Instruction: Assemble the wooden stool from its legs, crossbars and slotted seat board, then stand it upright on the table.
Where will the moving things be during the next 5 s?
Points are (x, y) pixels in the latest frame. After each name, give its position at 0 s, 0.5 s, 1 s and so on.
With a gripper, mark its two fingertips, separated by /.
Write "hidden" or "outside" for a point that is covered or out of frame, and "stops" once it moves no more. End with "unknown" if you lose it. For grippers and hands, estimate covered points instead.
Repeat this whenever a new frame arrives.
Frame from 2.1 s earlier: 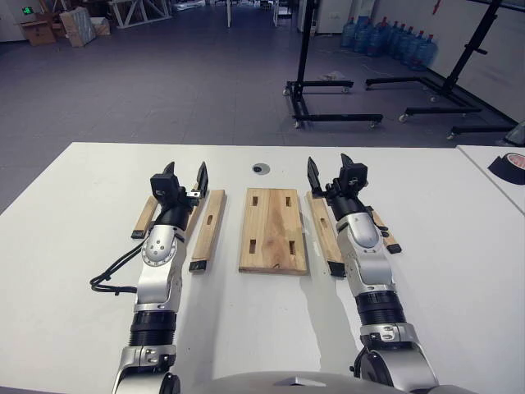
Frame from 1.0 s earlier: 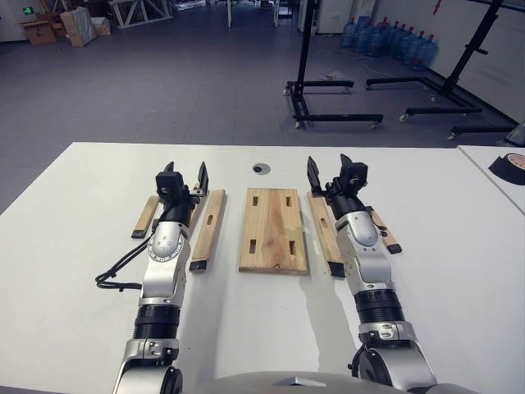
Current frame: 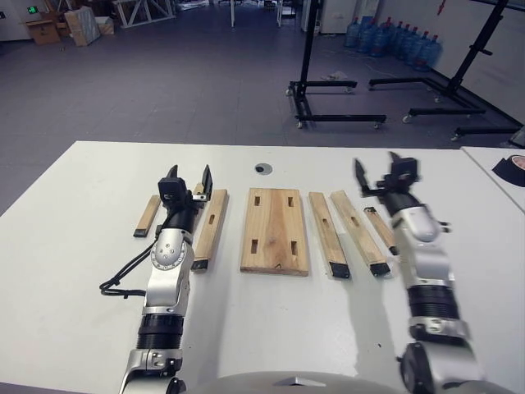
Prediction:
short wooden crossbar: (382, 229) (382, 229) (384, 228) (322, 151) (267, 161) (255, 186) (256, 190) (235, 187) (165, 184) (172, 191) (180, 196)
left gripper: (177, 165)/(208, 164) (178, 169)/(210, 169) (175, 168)/(206, 166) (228, 163)/(241, 160) (246, 163)/(254, 160) (246, 167)/(253, 164) (237, 169)/(245, 166) (210, 164)/(222, 163) (145, 161)/(156, 162) (160, 169)/(169, 171) (172, 172)/(180, 175)
right gripper: (355, 158)/(390, 152) (367, 228)/(394, 223) (380, 235)/(397, 231) (324, 167)/(339, 159) (272, 179)/(283, 168) (262, 201)/(270, 187) (263, 206)/(271, 190) (269, 204)/(281, 186) (296, 180)/(320, 168) (307, 167)/(334, 162) (302, 169)/(329, 163)

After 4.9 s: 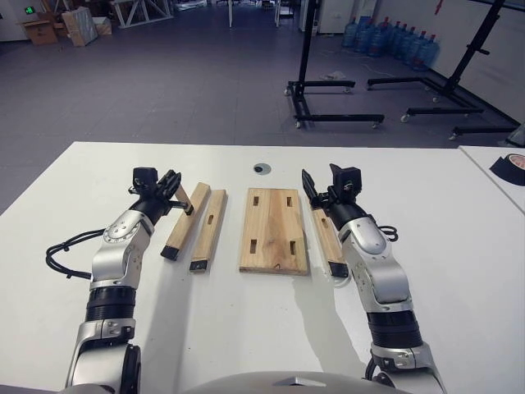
short wooden crossbar: (181, 195) (177, 204) (173, 211) (170, 209) (167, 207) (166, 206) (165, 206) (169, 204) (170, 204) (176, 206) (160, 200)
slotted wooden leg: (186, 221) (180, 230) (175, 237) (173, 236) (172, 236) (172, 236) (172, 236) (175, 232) (175, 232) (183, 226) (171, 219)
left gripper: (172, 170)/(180, 173) (169, 180)/(177, 183) (166, 188)/(174, 191) (164, 187)/(173, 190) (159, 186)/(176, 194) (158, 171)/(175, 175) (157, 152)/(172, 150) (152, 121)/(169, 121) (157, 213)/(187, 218) (158, 241)/(186, 247) (154, 240)/(176, 240)
right gripper: (303, 169)/(330, 163) (301, 168)/(328, 162) (299, 167)/(326, 160) (299, 165)/(326, 157) (297, 165)/(325, 157) (297, 161)/(324, 152) (297, 156)/(325, 147) (300, 151)/(329, 142) (305, 162)/(334, 154) (299, 166)/(327, 158) (299, 165)/(328, 158)

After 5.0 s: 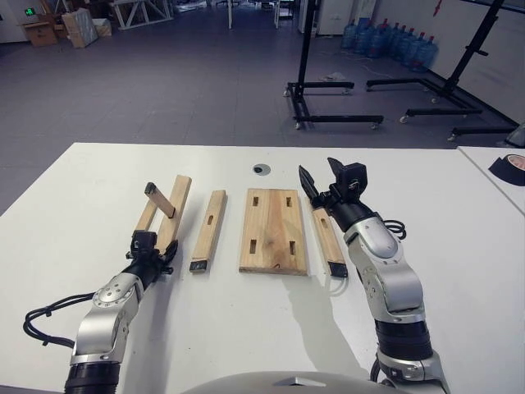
short wooden crossbar: (160, 200) (162, 168) (195, 196) (208, 199) (216, 195) (275, 149) (269, 165) (272, 185) (269, 189) (262, 205) (256, 209)
slotted wooden leg: (171, 219) (219, 189) (244, 223) (258, 225) (268, 218) (305, 157) (298, 174) (306, 190) (304, 195) (301, 205) (296, 208)
slotted wooden seat board: (273, 231) (273, 231) (273, 231) (273, 231) (273, 231) (273, 232) (270, 237) (261, 252) (255, 263) (259, 287) (256, 293)
left gripper: (154, 240)/(176, 240) (203, 222)/(218, 231) (224, 253)/(237, 270) (231, 255)/(238, 272) (235, 249)/(235, 265) (232, 259)/(241, 274) (231, 266)/(239, 284) (221, 275)/(227, 295) (219, 274)/(220, 296) (235, 268)/(243, 288) (249, 268)/(263, 288)
right gripper: (299, 165)/(328, 158) (277, 176)/(281, 171) (263, 187)/(260, 183) (266, 186)/(262, 181) (274, 181)/(270, 176) (292, 150)/(309, 138) (285, 171)/(299, 156) (296, 184)/(301, 170) (297, 191)/(300, 176) (297, 204)/(294, 189) (291, 205)/(288, 191)

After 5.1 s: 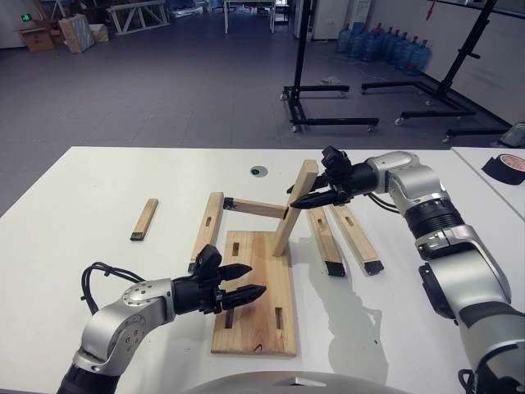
slotted wooden leg: (358, 232) (358, 232) (360, 229) (361, 226) (363, 223) (305, 205) (268, 201) (260, 219) (253, 231) (235, 218) (188, 197)
left gripper: (252, 268)/(267, 288) (250, 259)/(264, 276) (236, 243)/(252, 256) (221, 227)/(240, 235) (207, 210)/(228, 215) (229, 199)/(240, 210) (244, 194)/(248, 209) (246, 196)/(251, 211) (247, 197)/(252, 210) (233, 186)/(237, 194) (190, 172)/(196, 181)
right gripper: (290, 204)/(287, 191) (300, 199)/(305, 173) (318, 211)/(329, 193) (336, 223)/(353, 214) (354, 236)/(377, 234) (308, 237)/(324, 222) (278, 242)/(289, 220) (271, 256)/(282, 233) (264, 264)/(275, 242) (260, 265)/(272, 242) (272, 295)/(279, 267)

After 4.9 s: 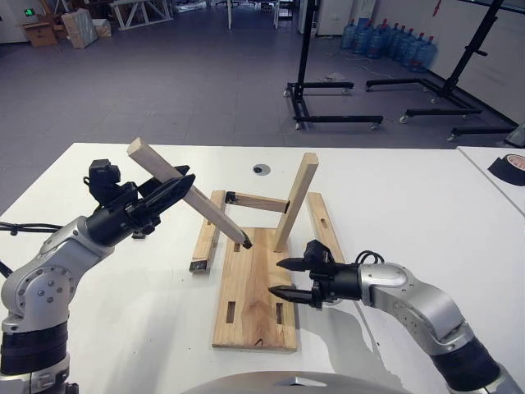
short wooden crossbar: (257, 202) (257, 202) (257, 202) (257, 202) (258, 204) (261, 208) (264, 212) (263, 212) (261, 212) (259, 210) (257, 208)
slotted wooden seat board: (256, 289) (256, 289) (256, 289) (256, 289) (261, 291) (273, 297) (283, 301) (282, 301) (281, 301) (277, 299) (273, 296)
slotted wooden leg: (187, 191) (189, 218) (190, 220) (194, 224) (200, 223) (205, 217) (211, 213) (219, 217) (217, 218) (213, 217) (214, 214)
left gripper: (189, 167)/(195, 176) (193, 192)/(199, 204) (193, 195)/(199, 206) (196, 197)/(203, 209) (202, 197)/(210, 209) (208, 193)/(216, 205) (216, 191)/(224, 203) (226, 194)/(231, 209) (225, 197)/(229, 213) (220, 197)/(224, 212) (221, 195)/(225, 210)
right gripper: (268, 290)/(276, 263) (289, 318)/(290, 283) (278, 307)/(277, 271) (279, 314)/(274, 278) (283, 314)/(275, 279) (299, 316)/(284, 283) (312, 318)/(292, 286) (311, 317)/(291, 286) (309, 317)/(289, 285) (306, 315)/(287, 283) (303, 313)/(285, 281)

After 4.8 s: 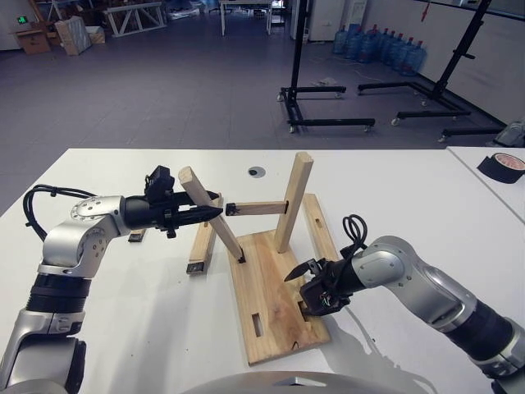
short wooden crossbar: (257, 209) (257, 208) (258, 208) (258, 208) (263, 208) (266, 207) (268, 209) (268, 209) (267, 210) (262, 211) (256, 214)
slotted wooden leg: (294, 202) (294, 202) (295, 202) (295, 202) (299, 200) (301, 198) (303, 198) (304, 198) (302, 198) (298, 199) (293, 203)
slotted wooden seat board: (273, 296) (273, 296) (273, 296) (273, 296) (277, 293) (280, 288) (281, 288) (281, 288) (281, 288) (278, 291) (271, 295)
slotted wooden leg: (212, 214) (216, 213) (219, 212) (222, 211) (226, 212) (229, 210) (231, 210) (232, 211) (232, 211) (227, 212) (220, 215)
left gripper: (219, 195)/(223, 210) (223, 194)/(228, 209) (227, 193)/(232, 207) (231, 192)/(237, 206) (235, 194)/(241, 208) (238, 193)/(244, 208) (240, 194)/(245, 209) (241, 195)/(246, 209) (241, 195)/(245, 210) (237, 197)/(241, 211) (230, 199)/(234, 214)
right gripper: (304, 313)/(285, 281) (303, 313)/(284, 281) (303, 313)/(284, 281) (303, 313)/(284, 281) (278, 253)/(274, 220) (243, 180)/(253, 147) (248, 194)/(254, 166) (268, 174)/(287, 149) (291, 154)/(322, 136) (283, 163)/(312, 146) (278, 167)/(304, 149)

